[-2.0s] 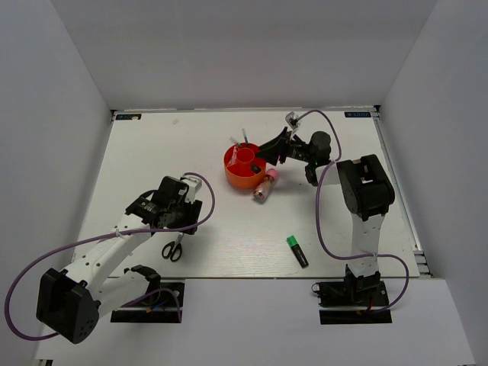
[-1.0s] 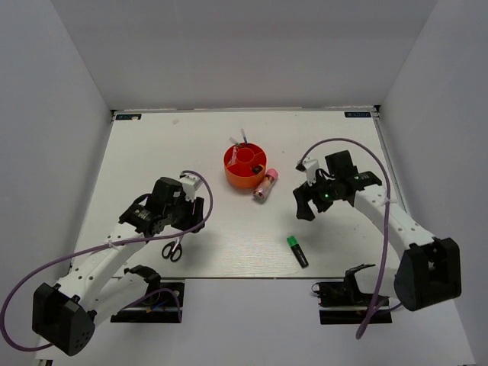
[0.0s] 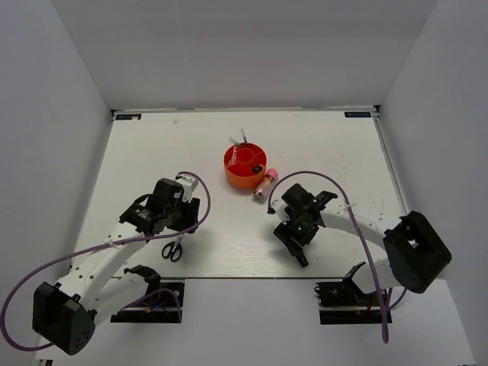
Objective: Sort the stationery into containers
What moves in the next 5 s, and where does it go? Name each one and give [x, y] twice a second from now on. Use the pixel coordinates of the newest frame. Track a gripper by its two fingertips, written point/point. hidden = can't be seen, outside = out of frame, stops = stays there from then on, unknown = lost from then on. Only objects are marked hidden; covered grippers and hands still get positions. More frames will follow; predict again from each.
green-capped black highlighter: [297, 252] [297, 252] [298, 252] [299, 249] [285, 218] [264, 159] [257, 139] [258, 150] [257, 154] [256, 163] [257, 162]
robot's left gripper: [183, 221]/[198, 225] [183, 221]/[198, 225] [183, 221]/[198, 225] [183, 221]/[198, 225] [183, 221]/[197, 225] [182, 222]/[196, 226] [181, 223]/[195, 227] [180, 224]/[195, 228] [180, 224]/[195, 228] [180, 224]/[194, 228] [181, 230]/[181, 230]
robot's right gripper: [292, 254]/[302, 241] [292, 249]/[301, 238] [292, 248]/[298, 241] [292, 249]/[295, 245] [276, 214]/[280, 209] [259, 150]/[263, 146] [253, 136]/[257, 133] [254, 147]/[257, 144] [254, 151]/[258, 147] [254, 154]/[261, 147] [275, 161]/[275, 161]

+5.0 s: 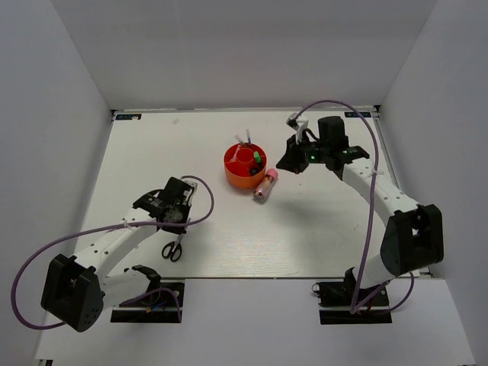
black-handled scissors: [177, 242] [177, 242] [177, 242] [177, 242] [177, 242] [177, 242] [177, 242] [179, 240] [186, 222] [198, 178] [221, 156]
robot's left gripper: [179, 230]/[180, 230] [162, 238]/[169, 237] [165, 248]/[168, 248] [173, 253]/[177, 253] [175, 258]/[181, 258] [175, 255]/[181, 255] [180, 252]/[184, 253] [182, 254]/[182, 254] [192, 231]/[192, 231] [208, 191]/[208, 191] [215, 167]/[215, 167]
robot's right gripper: [276, 166]/[276, 166] [285, 207]/[286, 207] [286, 207]/[287, 205] [286, 208]/[287, 207] [287, 209]/[287, 208] [287, 210]/[287, 209] [287, 211]/[288, 209] [288, 210]/[288, 209] [288, 212]/[289, 208] [296, 207]/[299, 203] [302, 201]/[306, 196]

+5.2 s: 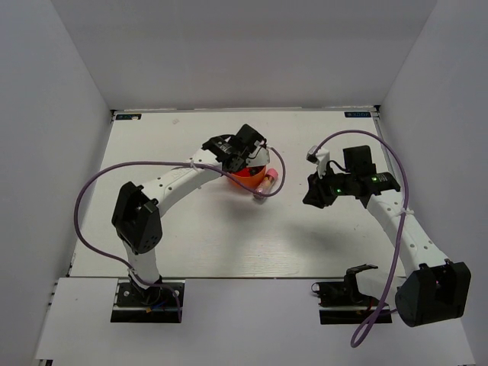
black-handled scissors: [230, 148] [222, 144] [214, 151] [212, 158] [220, 156] [223, 157] [226, 158] stops
robot's left gripper: [217, 157]/[217, 157] [213, 142]/[213, 142] [199, 156]/[199, 156] [200, 162]/[200, 162] [208, 160]/[208, 160] [214, 159]/[214, 159] [213, 159]/[213, 159] [219, 159]/[219, 159] [218, 159]/[217, 161] [226, 157]/[224, 161] [230, 154]/[227, 160]

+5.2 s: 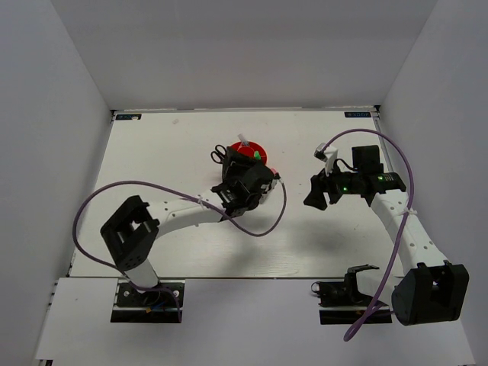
pink-capped clear tube: [265, 185] [265, 185] [265, 185] [265, 185] [267, 186] [269, 187] [271, 190] [271, 188] hidden hidden [239, 133]
robot's left gripper: [229, 147]/[225, 158] [174, 166]/[196, 184] [172, 217]/[179, 220] [166, 217]/[184, 221] stops
robot's right gripper: [304, 201]/[314, 190] [301, 216]/[303, 195] [294, 211]/[288, 197] [276, 204]/[266, 192] [269, 199]/[259, 187] [271, 202]/[262, 193] [279, 207]/[266, 196] [279, 200]/[268, 191] [279, 212]/[269, 203] [252, 185]/[251, 171] [233, 136]/[238, 127]

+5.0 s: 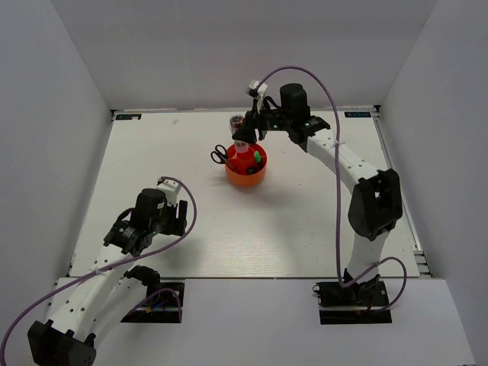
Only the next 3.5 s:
pink-capped clear tube: [239, 133] [245, 129] [249, 131] [249, 138] [248, 144] [247, 149] [246, 152] [246, 154]
robot's right gripper: [233, 136]/[238, 127] [242, 123]/[247, 119] [243, 128]/[248, 124] [242, 136]/[247, 131] [239, 144]/[243, 138] [239, 156]/[246, 147] [241, 150]/[250, 137] [279, 162]/[295, 156]

